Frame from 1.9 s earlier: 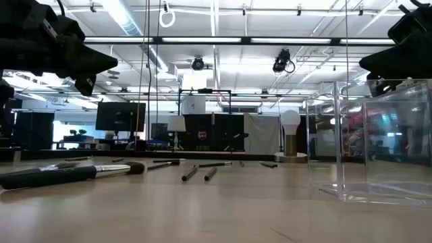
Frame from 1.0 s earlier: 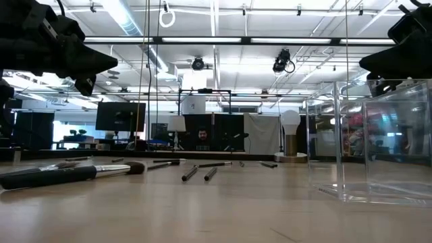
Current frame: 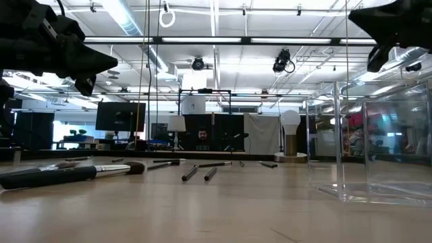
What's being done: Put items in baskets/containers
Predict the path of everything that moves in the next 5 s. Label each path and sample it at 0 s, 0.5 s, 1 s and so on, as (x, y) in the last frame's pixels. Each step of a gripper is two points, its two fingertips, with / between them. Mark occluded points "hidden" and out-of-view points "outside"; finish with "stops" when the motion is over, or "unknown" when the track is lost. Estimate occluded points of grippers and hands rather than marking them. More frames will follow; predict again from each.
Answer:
small black makeup brush: (163, 165) (163, 165) (163, 165) (163, 165) (163, 165) (163, 165) (163, 165) (163, 165) (164, 164) (163, 150) (195, 94)
robot's left gripper: (118, 64)/(118, 63) (118, 61)/(118, 60) (122, 17)/(122, 16) (174, 58)/(174, 58) (171, 107)/(177, 102) (157, 144)/(168, 141) (158, 161)/(169, 162) (151, 173)/(161, 177) (151, 175)/(152, 176) (159, 158)/(160, 158) (226, 86)/(226, 86)
robot's right gripper: (349, 14)/(348, 16) (323, 48)/(322, 49) (304, 64)/(304, 65) (301, 64)/(301, 64) (301, 64)/(301, 65) (301, 65)/(301, 66) (301, 67)/(301, 68) (302, 70)/(302, 71) (302, 70)/(302, 71) (302, 71)/(302, 71) (309, 79)/(308, 80)

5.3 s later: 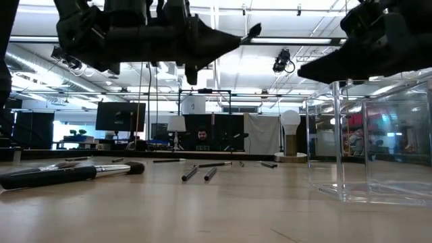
small black makeup brush: (220, 53) (226, 50) (232, 47) (233, 46) (236, 48) (277, 65) hidden hidden hidden hidden hidden
robot's left gripper: (241, 40)/(241, 39) (255, 27)/(255, 26) (254, 38)/(254, 36) (254, 40)/(254, 38) (254, 41)/(254, 39) (254, 35)/(253, 18) (252, 54)/(253, 40) (251, 54)/(253, 41) (251, 55)/(253, 42) (251, 55)/(253, 42) (243, 76)/(248, 68)
robot's right gripper: (301, 66)/(297, 70) (282, 45)/(276, 42) (286, 41)/(277, 31) (281, 33)/(274, 23) (275, 33)/(274, 31) (309, 44)/(308, 44) outside outside outside outside (380, 6)/(360, 20)

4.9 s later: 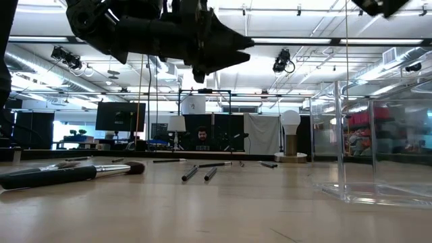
slim silver-tipped brush: (215, 165) (215, 165) (215, 165) (212, 164) (209, 163) (234, 110) (260, 57) (262, 45) (262, 45) (262, 45) (271, 70)
robot's left gripper: (249, 61)/(253, 49) (211, 125)/(220, 123) (211, 150)/(222, 150) (213, 167)/(221, 168) (214, 176)/(214, 176) (232, 129)/(233, 129) (269, 52)/(269, 51) (270, 39)/(271, 37) (270, 40)/(270, 38) (270, 42)/(271, 36) (279, 66)/(288, 61)
robot's right gripper: outside/(382, 18) (320, 57)/(313, 60) (313, 58)/(308, 61) (314, 58)/(309, 62) (315, 61)/(310, 64) (322, 74)/(314, 78) (312, 53)/(305, 60) (295, 34)/(290, 45) (279, 24)/(275, 35) (278, 31)/(278, 33) (283, 45)/(283, 46)

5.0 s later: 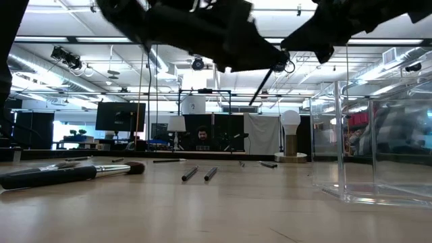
slim silver-tipped brush: (271, 70) (275, 76) (286, 65) (329, 35) (355, 35) (358, 79) (361, 123) (361, 133) stops
large powder brush: (72, 175) (72, 175) (72, 175) (72, 175) (72, 175) (72, 175) (72, 175) (72, 175) (72, 175) (72, 175) (90, 170)
robot's left gripper: (279, 66)/(288, 61) (293, 67)/(296, 67) (307, 49)/(308, 49) outside outside (364, 35)/(367, 31) (358, 83)/(369, 73) (331, 34)/(349, 8) (143, 111)/(148, 107) (77, 163)/(95, 165) (84, 181)/(87, 183)
robot's right gripper: (283, 45)/(283, 46) (285, 54)/(285, 54) (314, 29)/(309, 38) (348, 9)/(336, 23) outside/(353, 5) outside outside/(370, 0) outside/(372, 10) (398, 1)/(372, 20) (395, 21)/(370, 37) (395, 21)/(370, 37)

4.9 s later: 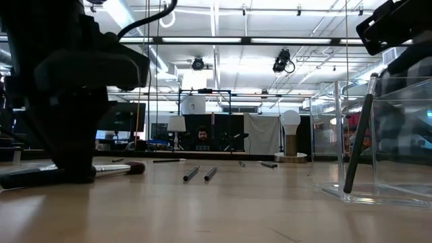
large powder brush: (72, 175) (166, 150) (255, 89) (309, 41) (302, 40) (246, 88) (190, 135) (143, 159) (109, 167) (99, 170) (100, 170)
thin black brush: (192, 173) (192, 173) (192, 173) (192, 173) (191, 173) (188, 173) (185, 173) (154, 172) (103, 169) (59, 169) (34, 170)
thin black brush: (211, 174) (211, 174) (211, 174) (211, 174) (210, 174) (208, 174) (205, 174) (181, 172) (153, 170) (143, 169) (142, 170)
flat foundation brush: (35, 172) (35, 172) (35, 172) (35, 172) (35, 172) (35, 172) (35, 172) (35, 172) (33, 172) (31, 173) (26, 173)
robot's left gripper: (76, 182)/(84, 186) (162, 157)/(166, 157) (267, 94)/(271, 93) (310, 39)/(314, 36) (310, 38)/(314, 35) (310, 40)/(318, 34) (287, 71)/(311, 58) (272, 68)/(290, 57) (153, 114)/(143, 115) (99, 151)/(76, 160) (101, 179)/(88, 187)
robot's right gripper: (395, 20)/(369, 36) (398, 46)/(372, 59) (377, 53)/(357, 64) (342, 30)/(331, 44) (325, 8)/(316, 22) (322, 11)/(321, 13) outside (384, 10)/(384, 11) (385, 16)/(385, 16) (385, 20)/(385, 20) (386, 22)/(386, 22)

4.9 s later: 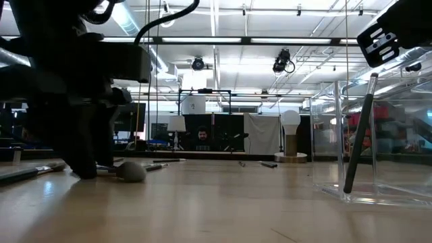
large powder brush: (101, 170) (97, 171) (193, 102) (235, 74) (277, 45) (301, 29) (330, 22) (394, 18) (420, 36) (411, 68) (402, 101)
flat foundation brush: (30, 173) (10, 175) stops
robot's left gripper: (102, 175)/(86, 185) (101, 182)/(99, 183) (205, 101)/(206, 100) (290, 23)/(292, 19) (303, 34)/(306, 30) (303, 33)/(306, 30) (297, 41)/(312, 25) (294, 44)/(312, 25) (294, 45)/(311, 26) (293, 46)/(311, 27) (293, 48)/(310, 30)
robot's right gripper: (386, 22)/(386, 22) (389, 40)/(389, 40) (390, 45)/(388, 46) (363, 30)/(345, 45) (326, 5)/(312, 26) (309, 7)/(303, 17) (327, 7)/(325, 10) outside (410, 20)/(405, 24) (404, 52)/(398, 56) (418, 52)/(390, 73)

